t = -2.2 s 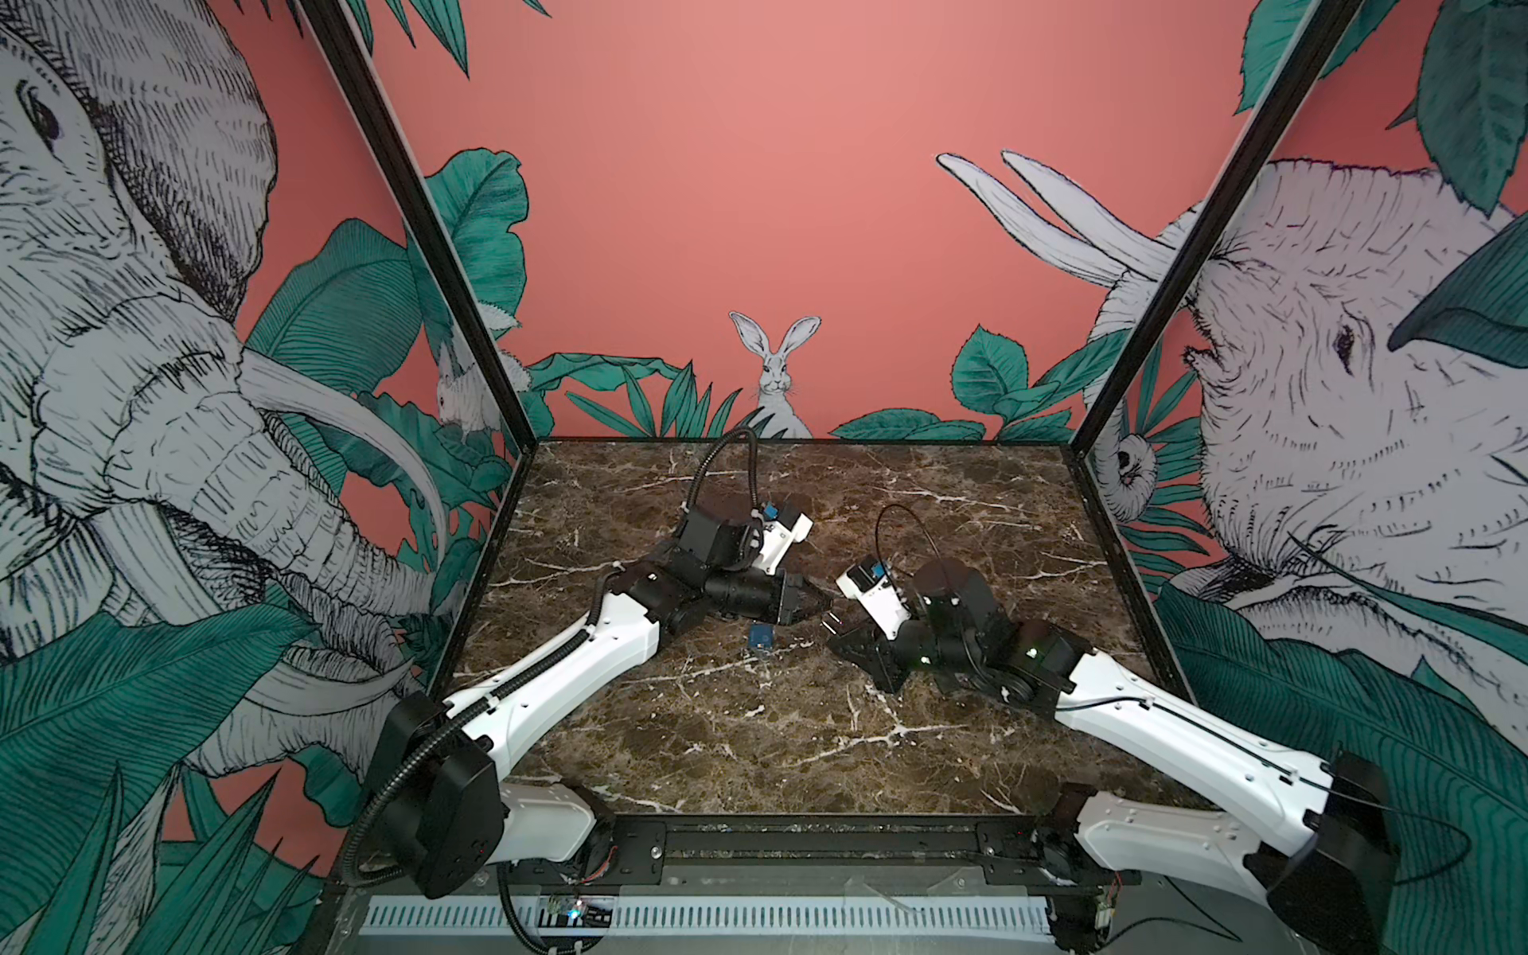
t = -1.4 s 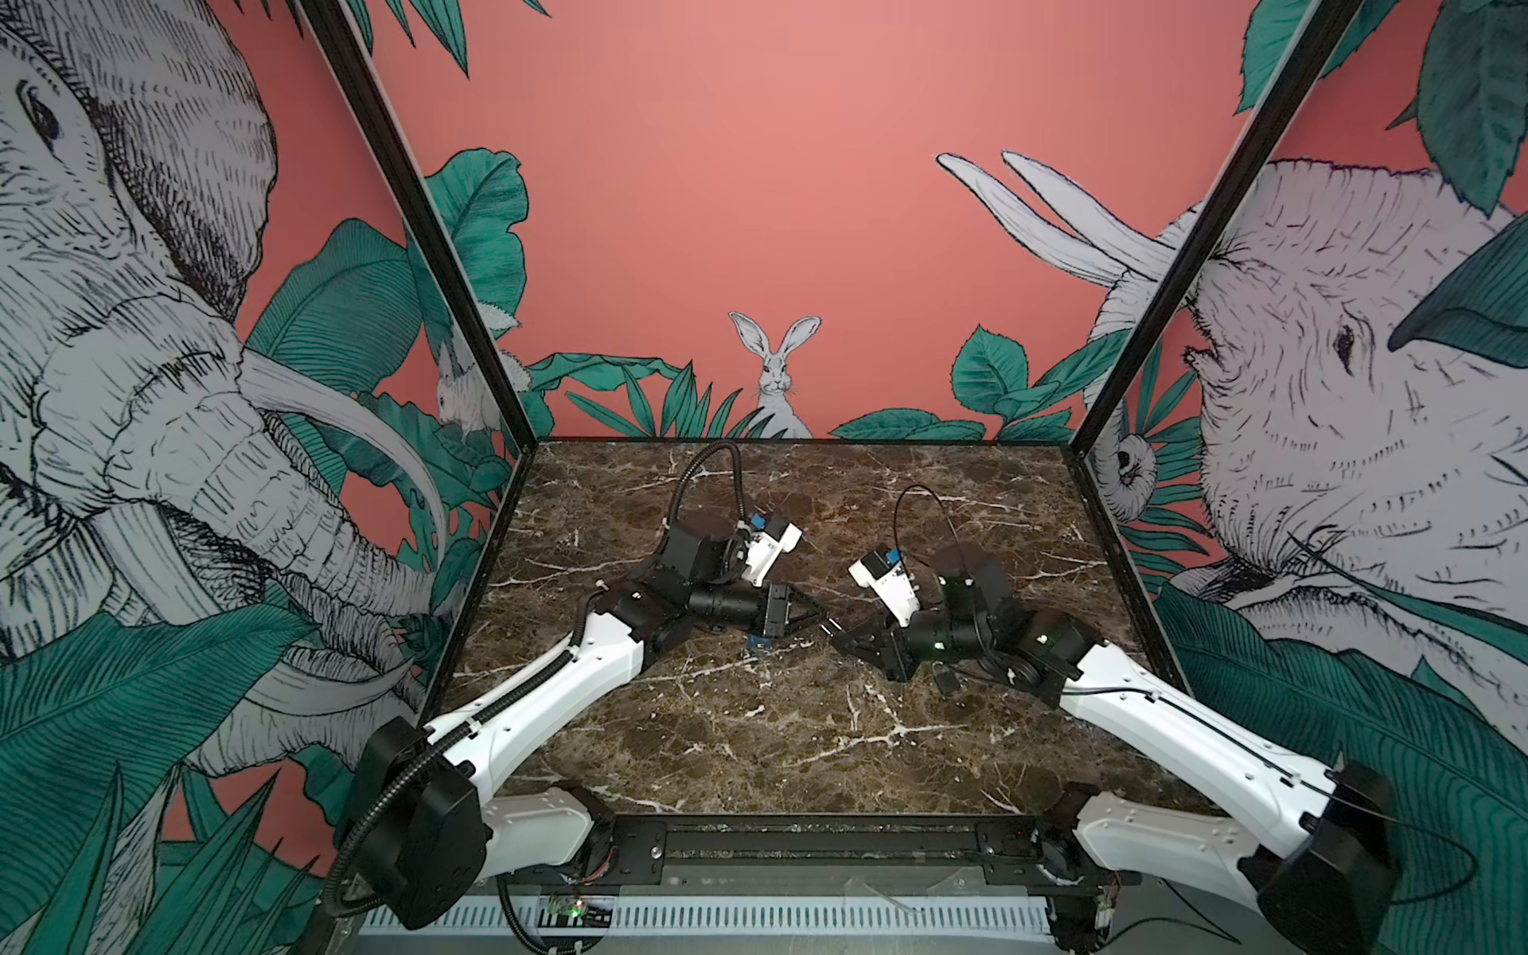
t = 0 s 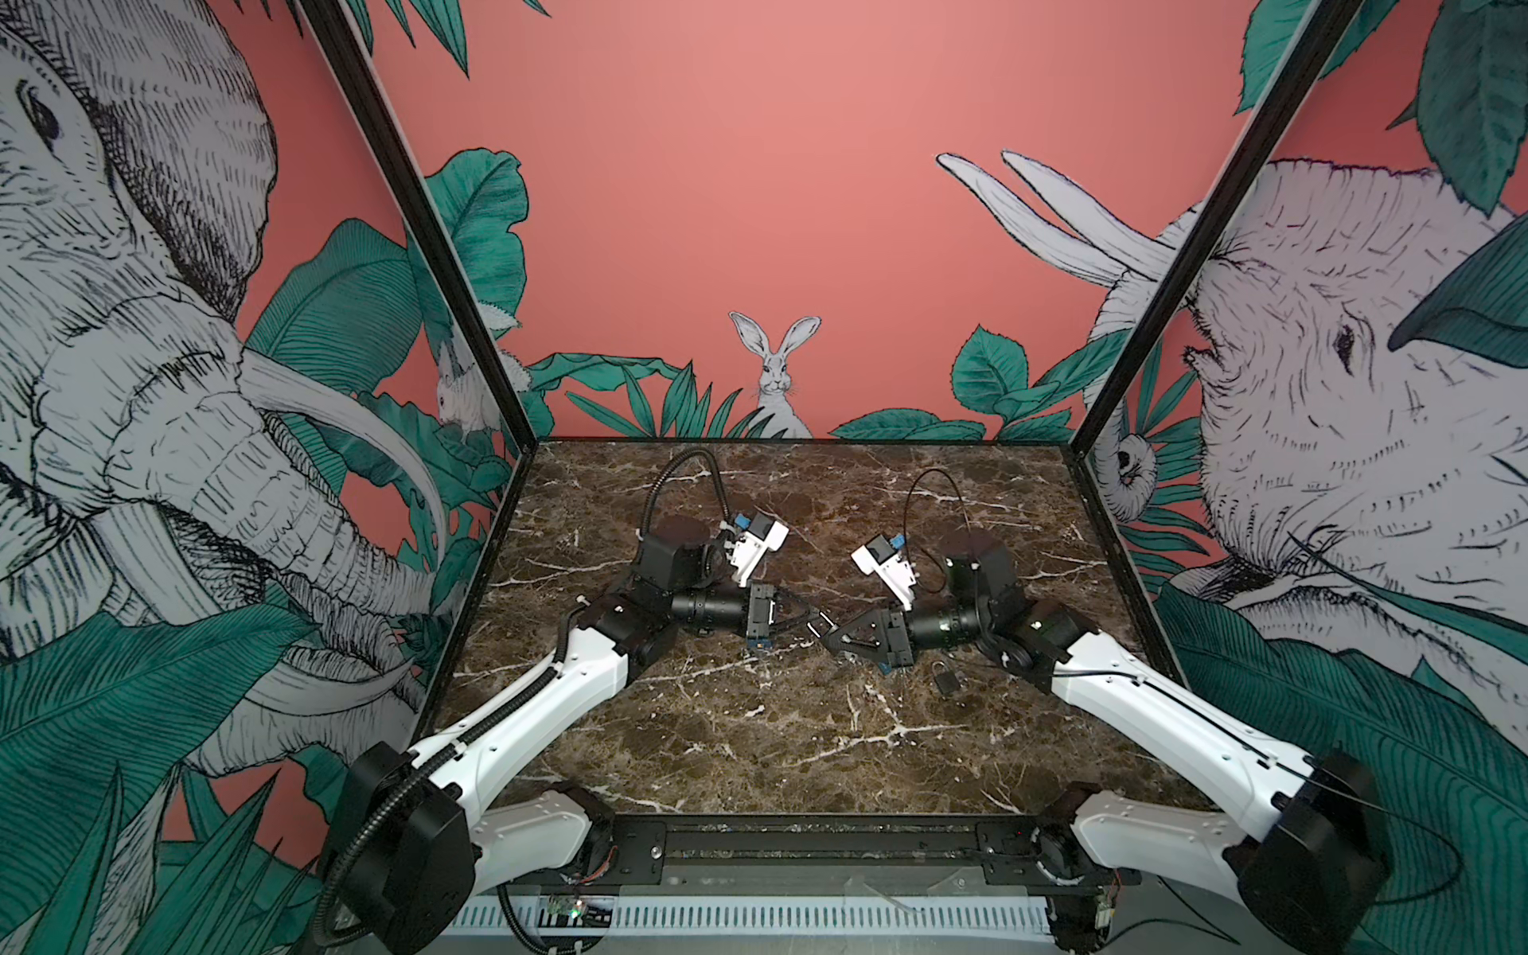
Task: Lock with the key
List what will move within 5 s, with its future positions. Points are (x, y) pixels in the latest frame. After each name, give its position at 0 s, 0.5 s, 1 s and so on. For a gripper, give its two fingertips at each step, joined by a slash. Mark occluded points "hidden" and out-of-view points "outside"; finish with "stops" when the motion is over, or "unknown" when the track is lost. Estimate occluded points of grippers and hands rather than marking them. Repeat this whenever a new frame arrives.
robot's left gripper: (817, 614)/(818, 614) (818, 614)/(819, 614) (820, 611)/(821, 611) (820, 616)/(821, 616) (824, 623)/(825, 623) (824, 630)/(825, 630) (817, 638)/(819, 638) (815, 641)/(816, 641) stops

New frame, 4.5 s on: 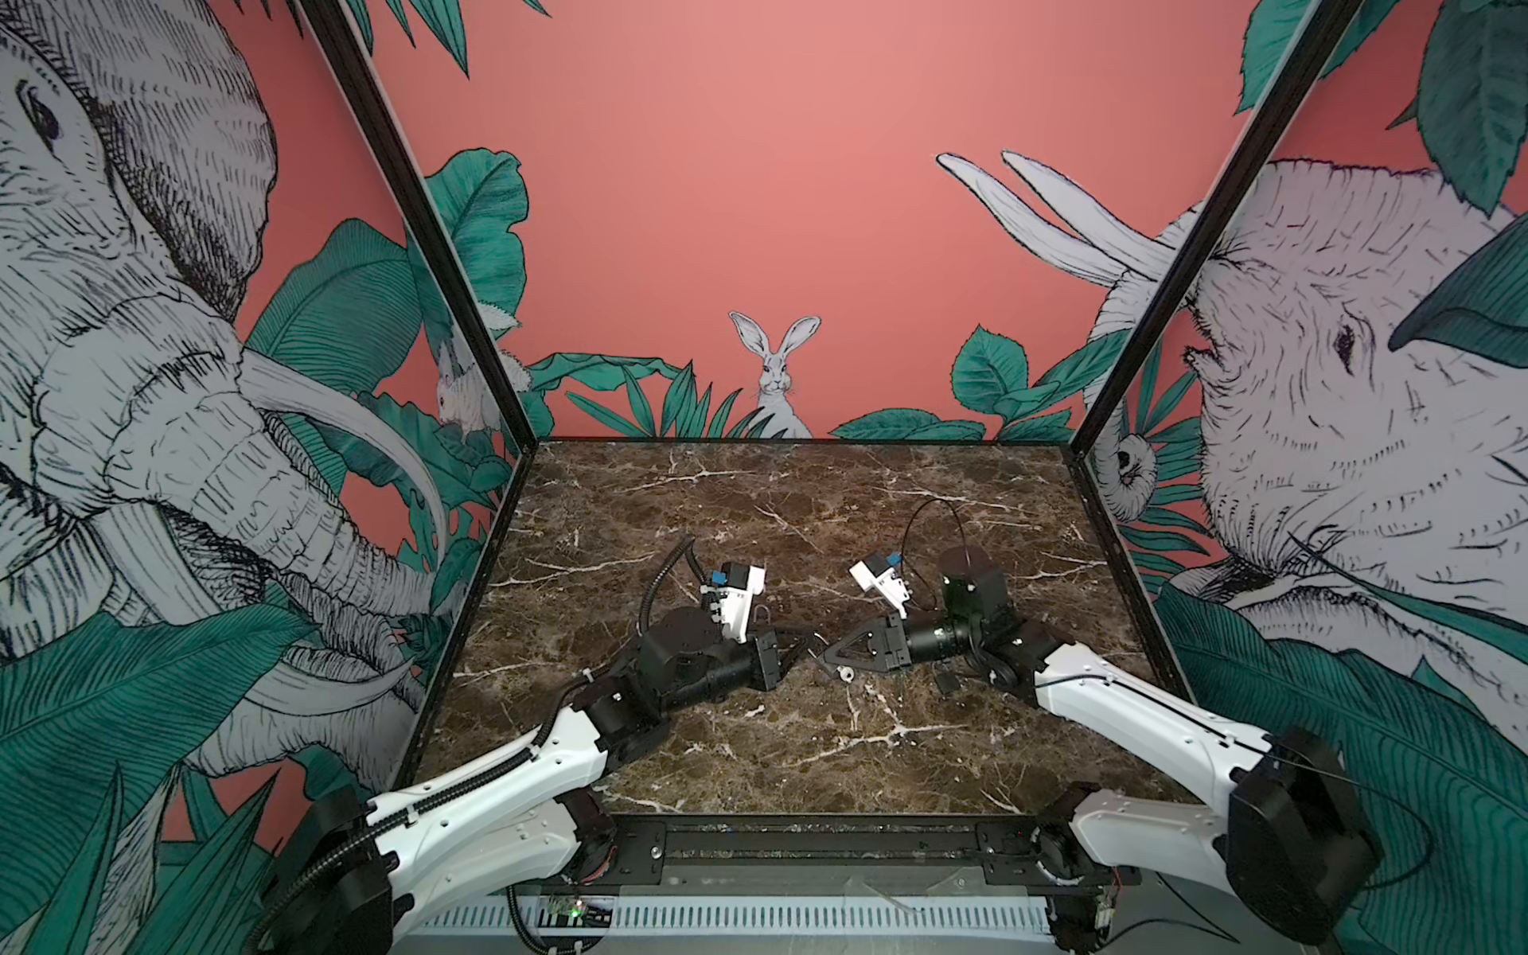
silver key of black padlock: (845, 671) (845, 653) (851, 656) (856, 659) (859, 653) (862, 649) (857, 649) (852, 649) (857, 641) (862, 630) (888, 609)
robot's left gripper: (817, 645)/(818, 645) (818, 652)/(820, 652) (815, 684)/(816, 684) (808, 677)/(808, 677) (818, 664)/(818, 664) (817, 657)/(818, 658) (810, 660)/(810, 660) (804, 654)/(805, 654) stops
robot's right gripper: (827, 654)/(827, 654) (827, 647)/(829, 647) (828, 585)/(828, 585) (862, 587)/(865, 587) (879, 618)/(879, 619) (869, 632)/(868, 631) (854, 641)/(853, 639) (848, 654)/(848, 653) (848, 655)/(848, 655) (856, 647)/(857, 647) (893, 618)/(893, 618)

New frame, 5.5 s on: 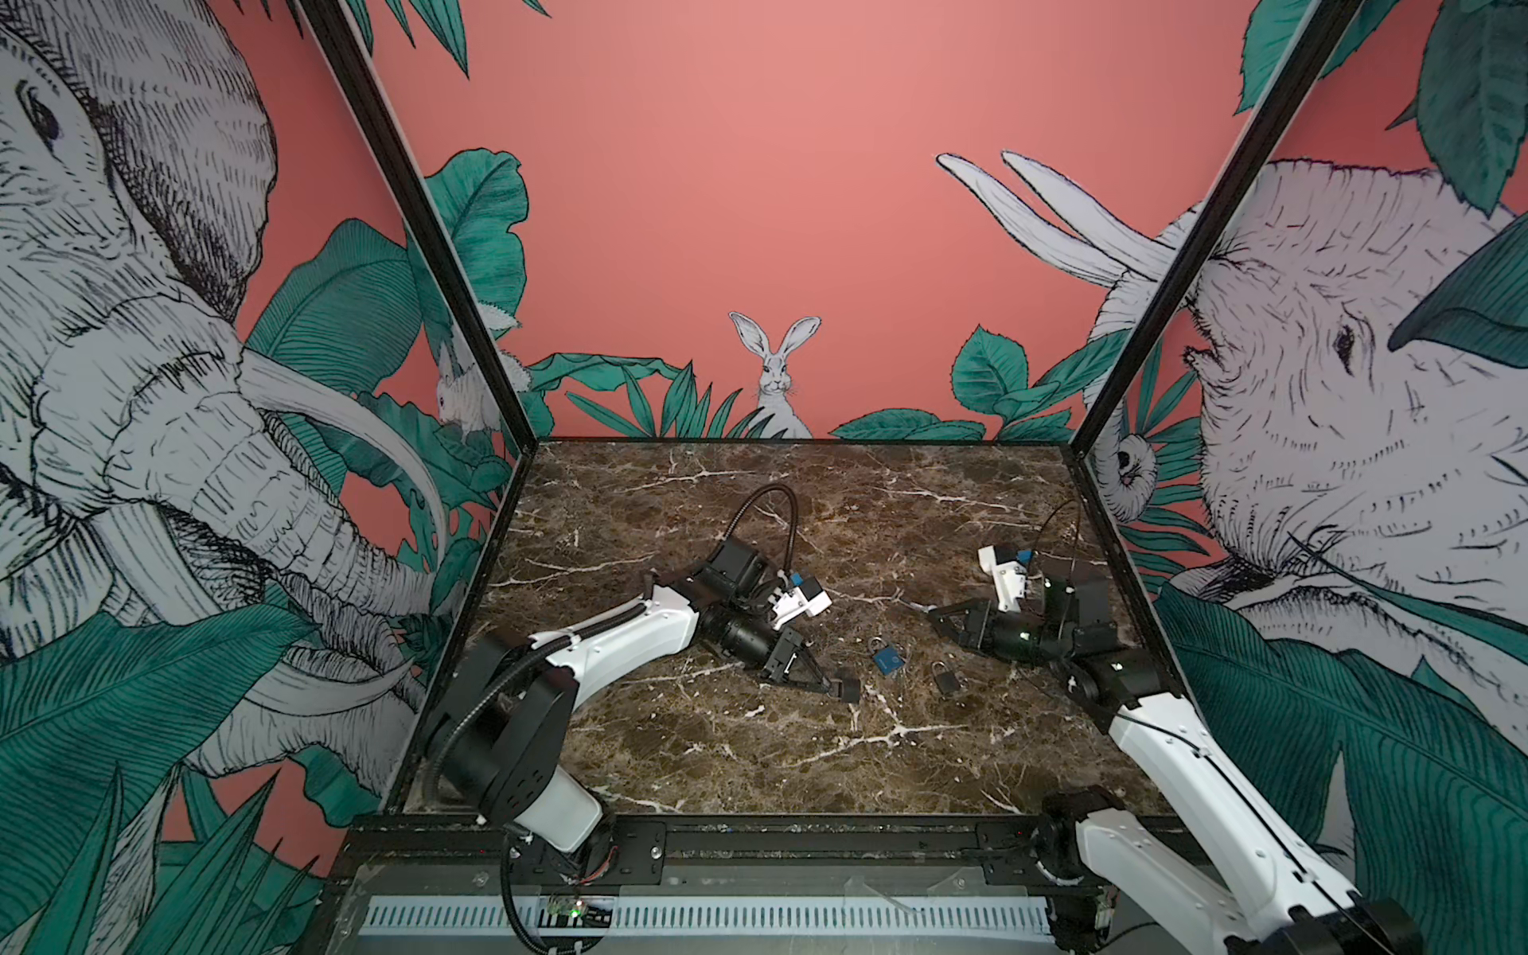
black padlock: (845, 690) (874, 711) (875, 719) (875, 727) stops
robot's left gripper: (826, 687)/(827, 687) (857, 708)/(858, 708) (864, 724)/(865, 724) (864, 727)/(867, 727) (857, 704)/(869, 707) (847, 609)/(860, 615) (783, 598)/(801, 603) (769, 605)/(788, 610) (769, 605)/(788, 610) (769, 605)/(788, 610) (737, 592)/(758, 595)
robot's right gripper: (929, 615)/(929, 615) (958, 645)/(958, 645) (962, 680)/(962, 680) (959, 680)/(959, 680) (958, 682)/(959, 682) (944, 697)/(945, 697) (912, 701)/(912, 701) (888, 705)/(888, 705) (886, 712)/(886, 712) (885, 720)/(894, 720) (858, 690)/(871, 687)

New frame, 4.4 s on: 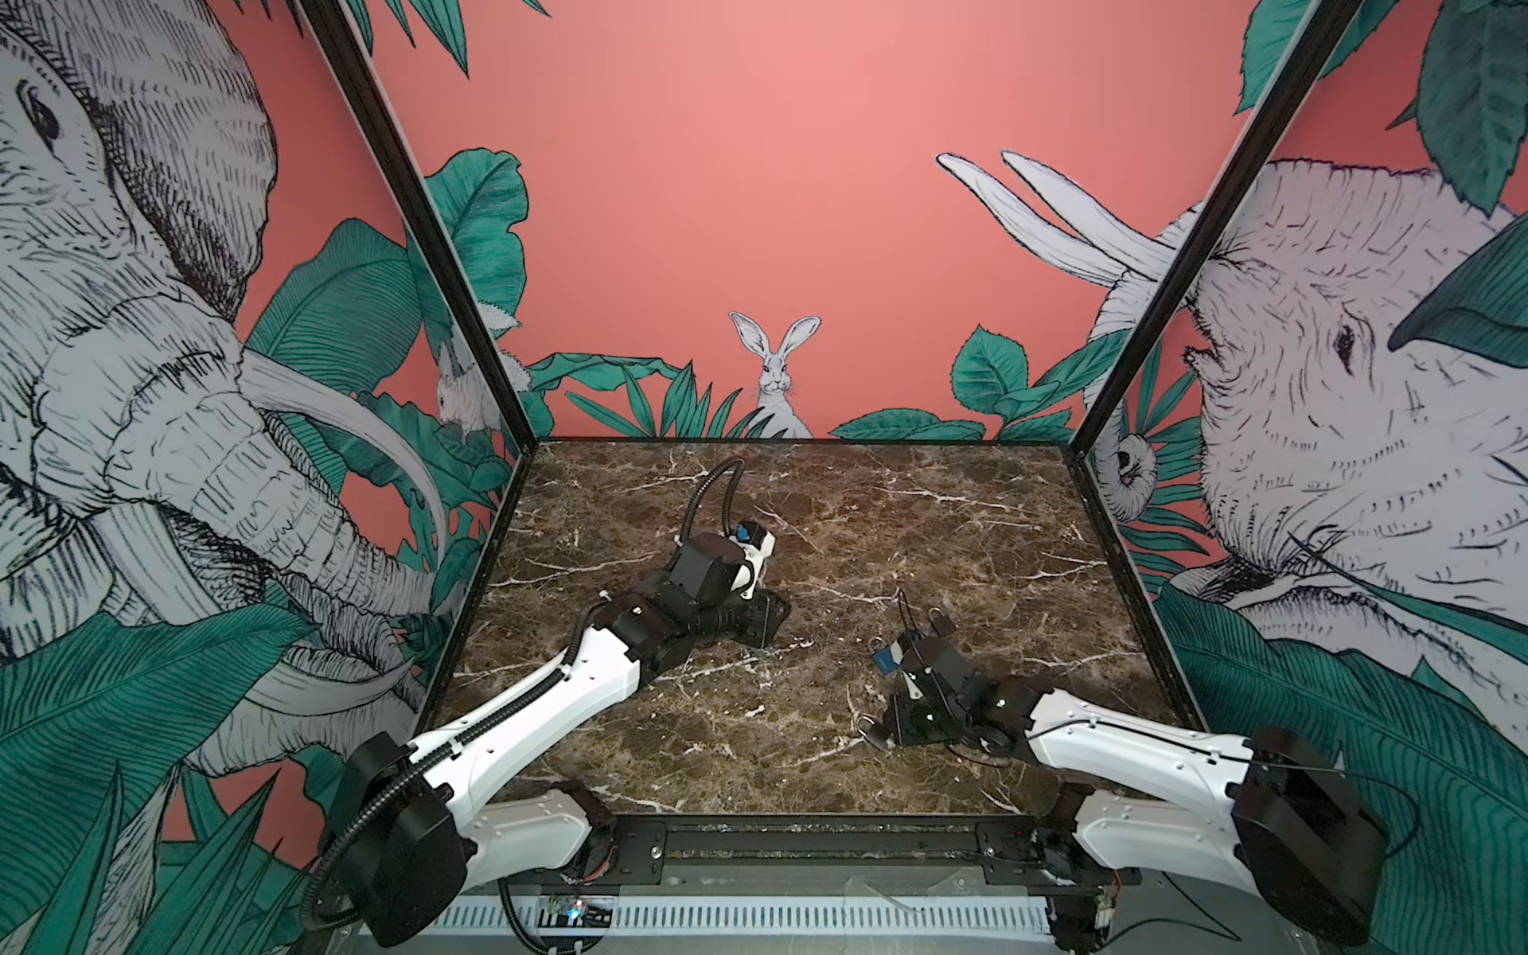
robot's left gripper: (769, 605)/(788, 610) (753, 596)/(774, 600) (656, 601)/(682, 595) (635, 603)/(659, 593) (634, 603)/(658, 594) (635, 603)/(658, 594) (636, 605)/(659, 596) (660, 610)/(676, 605) (718, 623)/(733, 620) (742, 628)/(756, 626) (754, 630)/(766, 627)
robot's right gripper: (884, 720)/(891, 719) (873, 695)/(885, 693) (787, 667)/(815, 656) (753, 643)/(786, 636) (743, 633)/(775, 629) (751, 631)/(774, 628) (756, 633)/(776, 630) (764, 644)/(781, 639) stops

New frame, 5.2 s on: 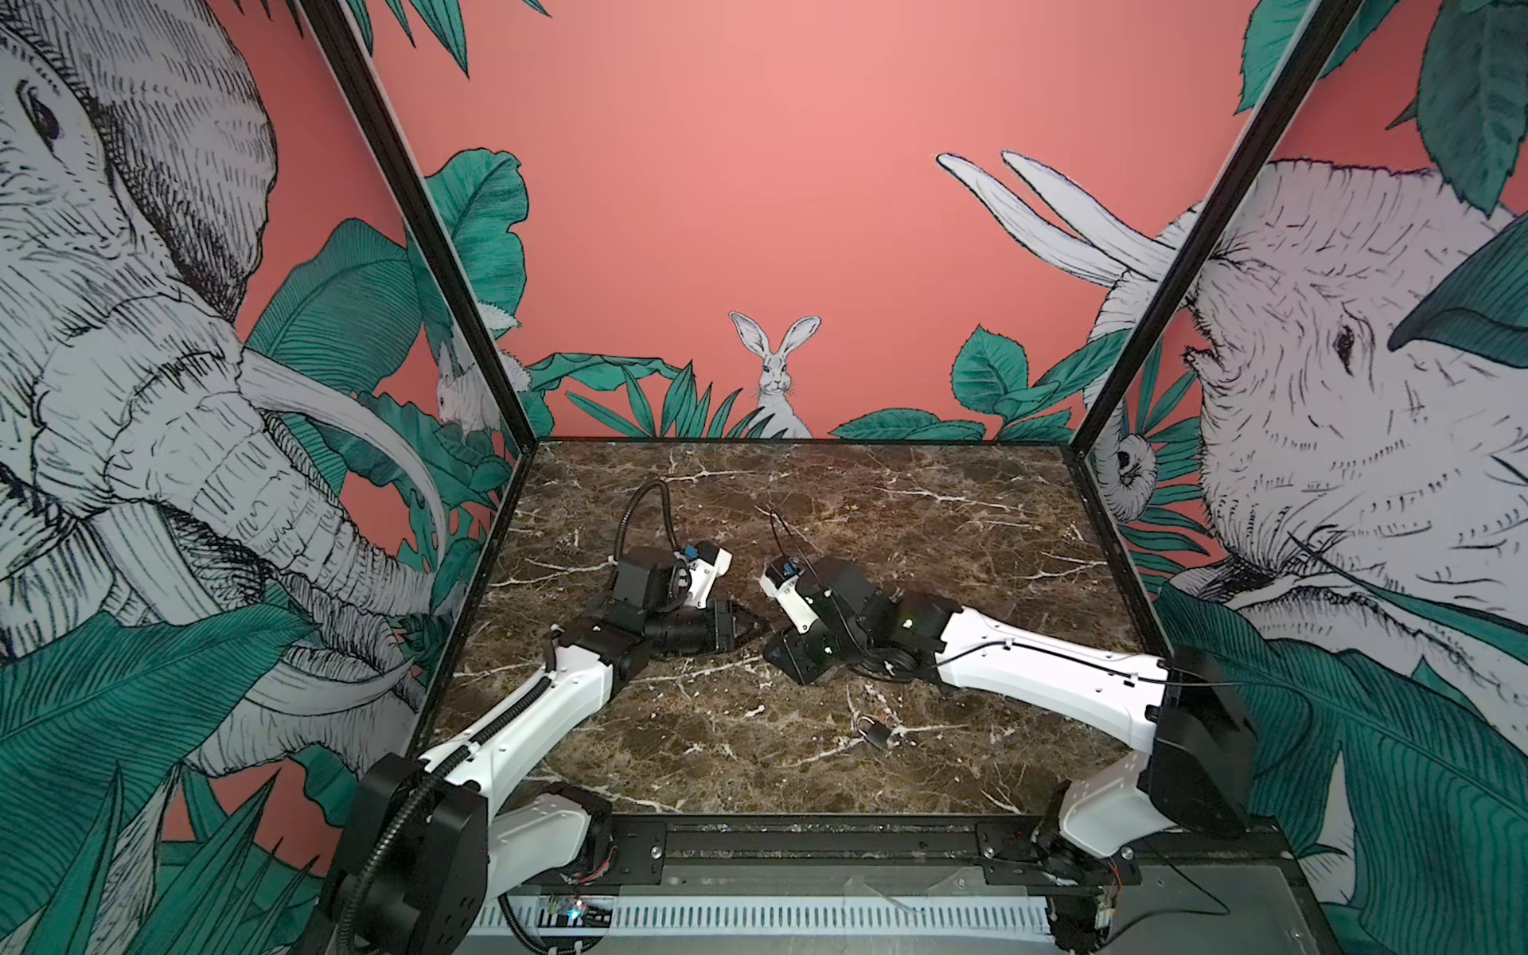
blue padlock: hidden hidden hidden hidden (786, 592) (786, 592) (786, 592) (788, 592) (798, 596) (803, 623) (805, 621)
robot's left gripper: (758, 631)/(769, 628) (767, 631)/(770, 630) (767, 625)/(768, 625) (752, 593)/(753, 592) (770, 583)/(772, 582) (776, 578)/(778, 577) (778, 579)/(779, 578) (777, 579)/(779, 578) (764, 579)/(782, 575) (776, 597)/(792, 599) (775, 613)/(790, 616)
robot's right gripper: (765, 655)/(780, 646) (766, 656)/(780, 646) (760, 646)/(786, 632) (808, 628)/(826, 623) (787, 608)/(803, 597) (786, 608)/(798, 599) (784, 606)/(796, 597) (784, 607)/(788, 605) (798, 613)/(801, 611) (805, 645)/(808, 643) (805, 631)/(807, 630)

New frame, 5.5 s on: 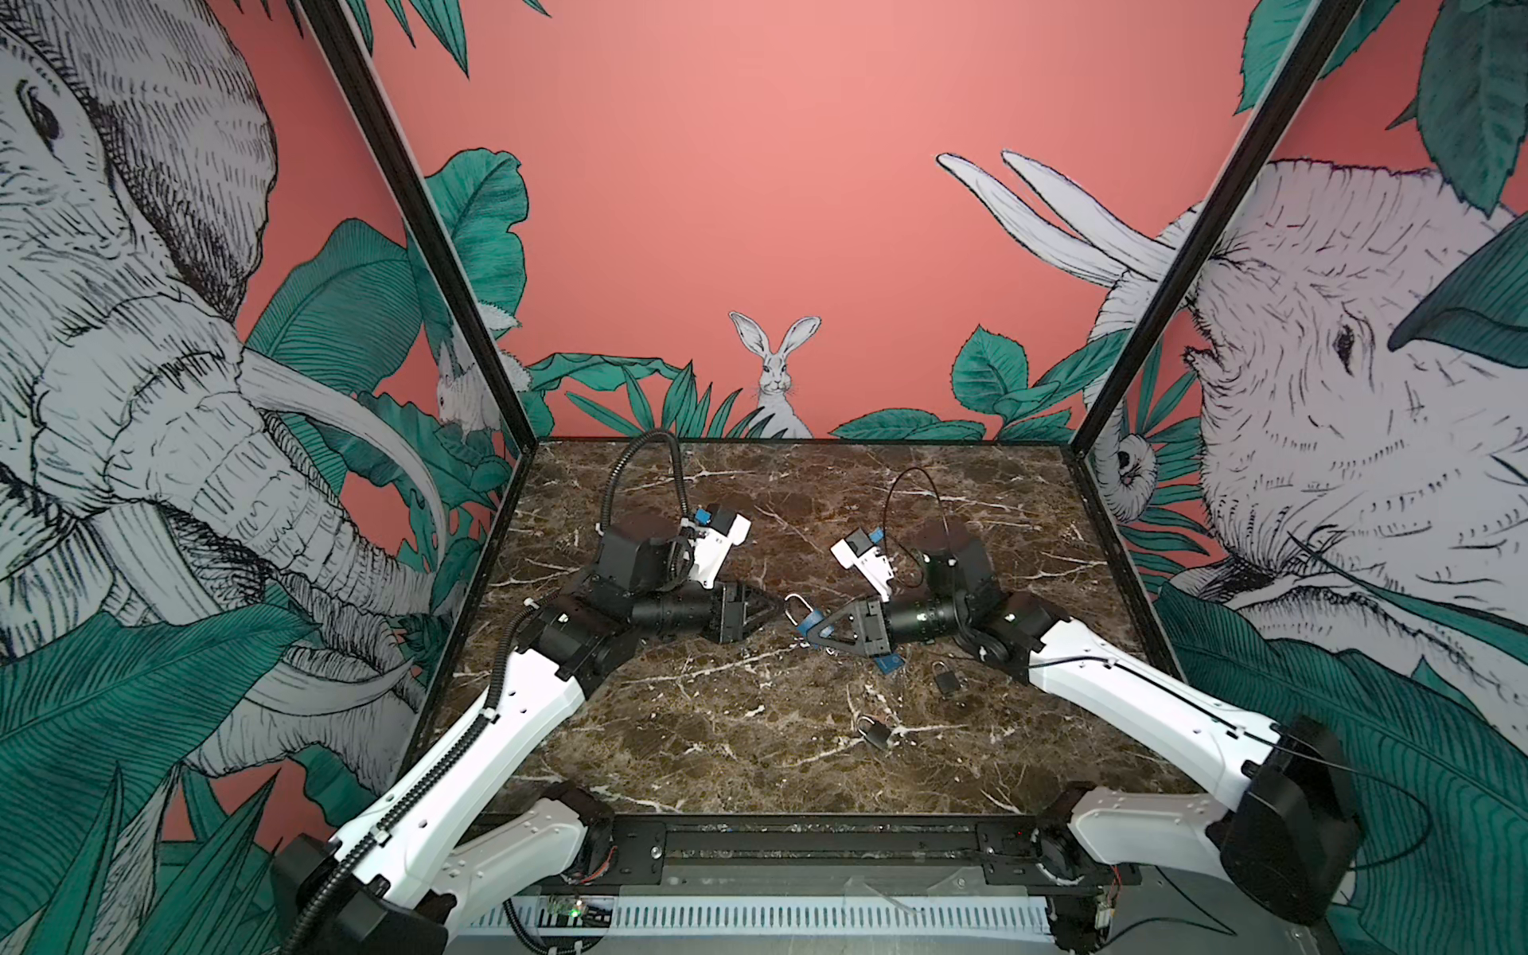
robot's left gripper: (769, 603)/(785, 607) (786, 601)/(795, 604) (794, 600)/(796, 601) (794, 602)/(796, 603) (795, 601)/(796, 602) (796, 607)/(798, 608) (807, 621)/(809, 622) stops

